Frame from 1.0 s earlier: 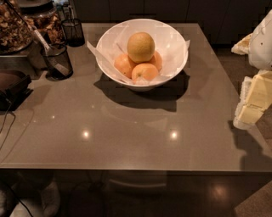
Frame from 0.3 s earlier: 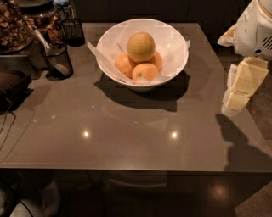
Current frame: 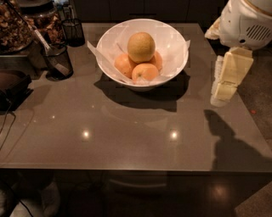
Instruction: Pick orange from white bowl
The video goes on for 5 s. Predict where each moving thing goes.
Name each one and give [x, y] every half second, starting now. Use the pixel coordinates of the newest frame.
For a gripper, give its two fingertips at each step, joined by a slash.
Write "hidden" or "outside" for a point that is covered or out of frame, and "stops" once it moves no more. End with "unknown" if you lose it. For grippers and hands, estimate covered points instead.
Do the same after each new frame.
robot gripper: [217, 104]/[206, 36] [211, 99]/[195, 29] [196, 86]/[193, 22] [179, 69]/[188, 14] [170, 54]/[180, 7] [157, 59]/[171, 17] [147, 62]/[163, 25] [140, 59]/[158, 25] [139, 60]/[156, 27] [137, 60]/[156, 28] [135, 61]/[152, 30]

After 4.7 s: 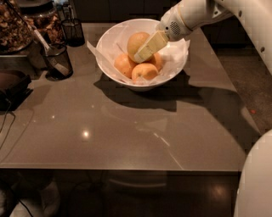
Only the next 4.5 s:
yellowish orange: [141, 47] [141, 47] [141, 47] [141, 47] [140, 47] [137, 46] [133, 43] [129, 40] [125, 36] [122, 32]
robot gripper: [137, 60]/[155, 28] [134, 62]/[151, 31] [132, 63]/[147, 33] [131, 62]/[140, 37] [130, 61]/[136, 38] [128, 59]/[134, 37] [125, 57]/[130, 34] [120, 55]/[126, 30] [116, 53]/[122, 27] [110, 51]/[118, 22]

